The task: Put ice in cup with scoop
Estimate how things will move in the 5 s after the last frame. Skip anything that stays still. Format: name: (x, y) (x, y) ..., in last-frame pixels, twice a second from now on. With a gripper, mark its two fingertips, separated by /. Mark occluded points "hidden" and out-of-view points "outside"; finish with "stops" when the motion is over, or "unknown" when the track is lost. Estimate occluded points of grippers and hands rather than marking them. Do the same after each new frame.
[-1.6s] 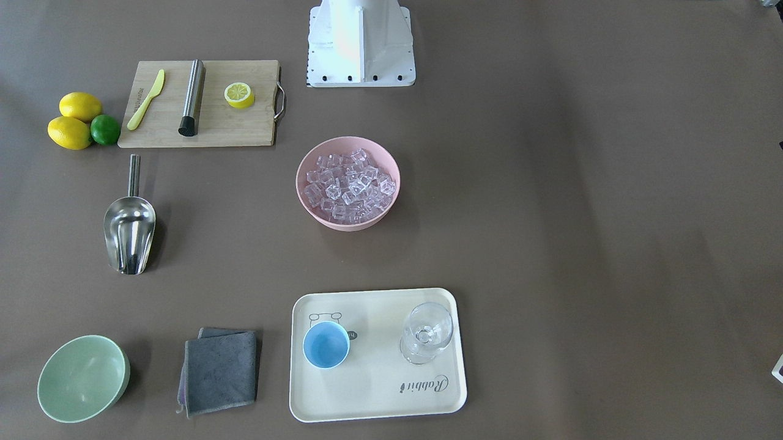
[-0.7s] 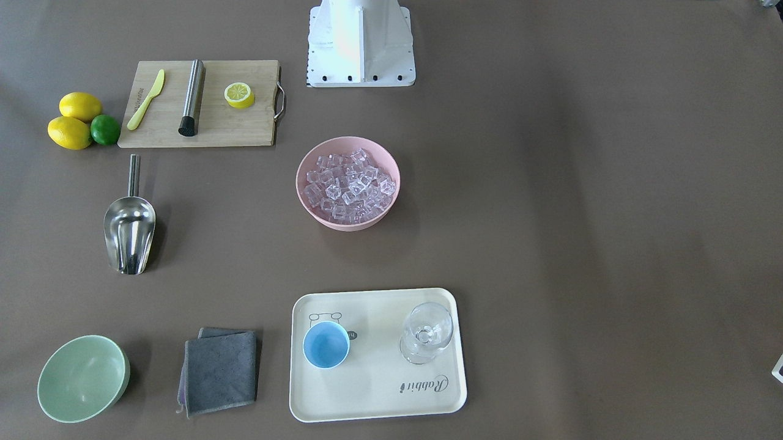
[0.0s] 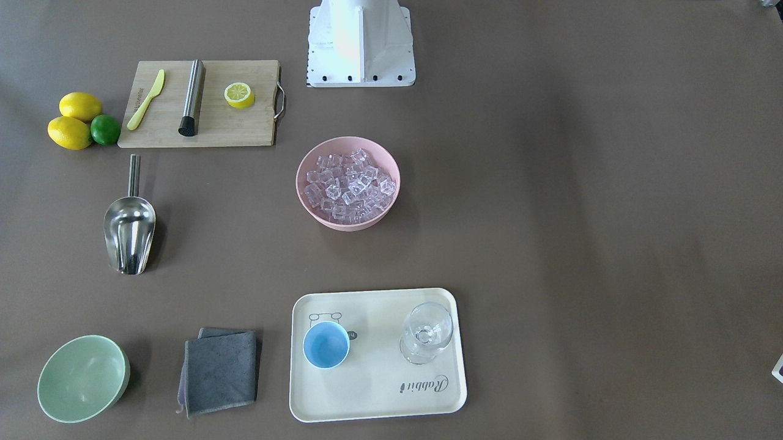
robot's left gripper: outside/(763, 148) (744, 163)/(704, 158) (663, 183)/(624, 168) (570, 173)/(541, 145) (533, 166)/(509, 132) (491, 165)/(473, 128) (452, 177)/(438, 140) (428, 201)/(423, 166) (406, 210)/(406, 175) (399, 205)/(397, 170) (395, 204)/(393, 169)
robot's right gripper: outside outside (17, 199)/outside (85, 198)/(45, 197) (137, 176)/(98, 175) (150, 170)/(108, 170) (152, 172)/(108, 173) (152, 174)/(115, 175) (148, 175)/(125, 176) (146, 172)/(136, 173) (150, 156)/(139, 156)

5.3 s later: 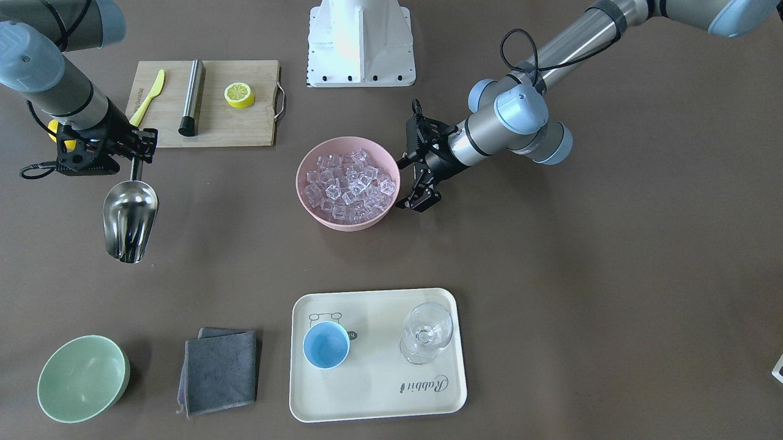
metal scoop: (131, 210) (145, 196) (157, 181) (161, 160) (185, 160) (215, 163) (246, 167) (260, 167) (261, 165) (264, 166) (267, 167)
robot's right gripper: (138, 157)/(127, 159) (119, 162)/(108, 168) (98, 147)/(89, 157) (84, 135)/(78, 145) (111, 143)/(107, 154) (142, 149)/(140, 161) (181, 154)/(180, 166) (193, 149)/(192, 160) (196, 143)/(194, 155) (200, 144)/(198, 155) (205, 143)/(202, 154)

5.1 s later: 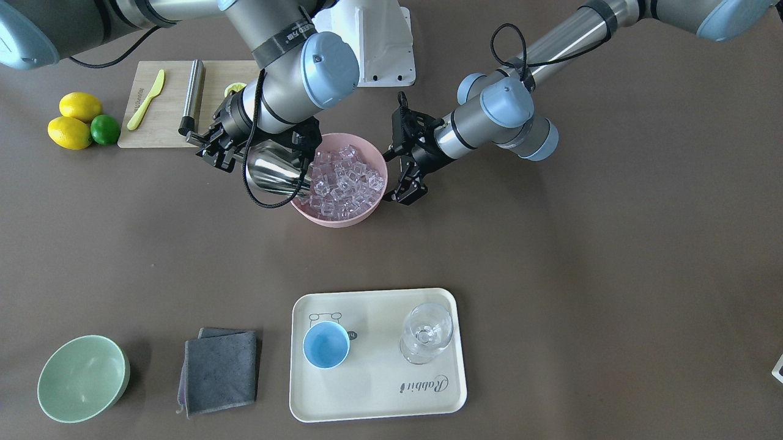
metal scoop: (268, 167) (276, 174) (284, 180) (290, 183) (294, 186) (295, 190) (296, 195) (297, 198) (300, 197) (301, 200) (305, 202)
pink bowl of ice: (335, 181) (335, 182) (334, 182) (332, 183) (329, 186) (328, 190) (328, 195) stops
small batch of clear ice cubes: (329, 188) (330, 191) (332, 194) (333, 198) (335, 203) (335, 208) (335, 213) (335, 216) stops
robot's right gripper: (205, 143)/(203, 154) (212, 146)/(209, 157) (221, 152)/(219, 163) (231, 159)/(228, 169) (239, 162)/(236, 172) (240, 167)/(237, 177) (247, 178)/(243, 187) (242, 174)/(238, 183) (240, 172)/(236, 181) (240, 172)/(235, 180) (248, 181)/(242, 188)

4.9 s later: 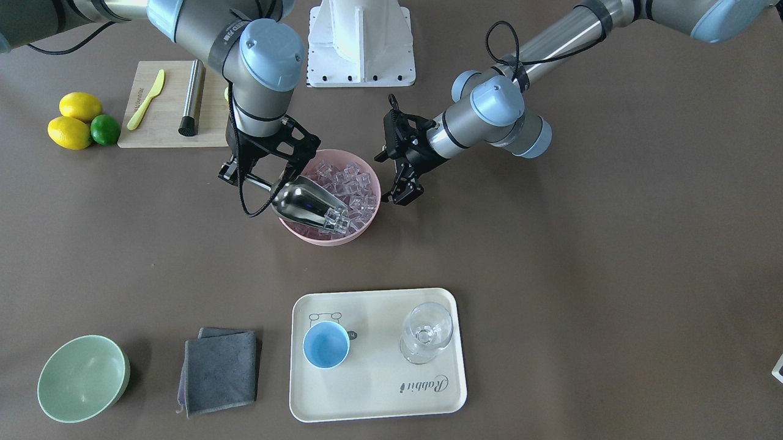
metal scoop: (302, 202) (311, 205) (320, 208) (310, 220) (286, 240) (270, 262) (265, 286) (272, 290) (288, 278) (293, 283) (297, 290)
small batch of clear ice cubes: (336, 219) (345, 223) (354, 227) (333, 234) (290, 245) (262, 258) (258, 278) (266, 284) (286, 277) (306, 309) (325, 346)
robot's left gripper: (381, 200)/(377, 164) (381, 200)/(377, 164) (382, 200)/(377, 164) (382, 200)/(378, 164) (395, 193)/(389, 157) (436, 179)/(425, 143) (485, 178)/(467, 142) (543, 184)/(517, 148) (622, 194)/(584, 165) (684, 194)/(640, 173) (760, 175)/(716, 164)
robot's right gripper: (245, 177)/(240, 185) (256, 184)/(250, 191) (271, 184)/(264, 191) (280, 178)/(272, 186) (259, 200)/(250, 207) (225, 227)/(214, 233) (233, 239)/(221, 245) (238, 206)/(225, 212) (257, 197)/(245, 203) (260, 203)/(248, 209) (263, 210)/(251, 216)

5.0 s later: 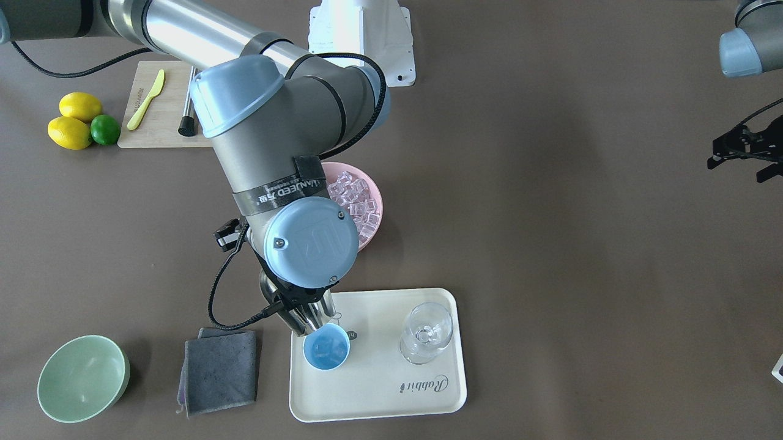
metal scoop: (297, 290) (246, 290) (195, 291) (143, 282) (89, 252) (61, 246) (44, 252) (38, 254) (26, 265) (17, 274) (17, 274)
robot's left gripper: (760, 175)/(715, 164) outside/(756, 158) outside/(775, 153) outside stops
robot's right gripper: (263, 210)/(251, 216) (261, 212)/(248, 218) (197, 221)/(182, 227) (137, 200)/(123, 202) (99, 176)/(85, 176) (91, 181)/(79, 181) (76, 197)/(64, 197) (54, 210)/(42, 211) (51, 220)/(39, 220) (53, 224)/(13, 224) (56, 223)/(7, 223)

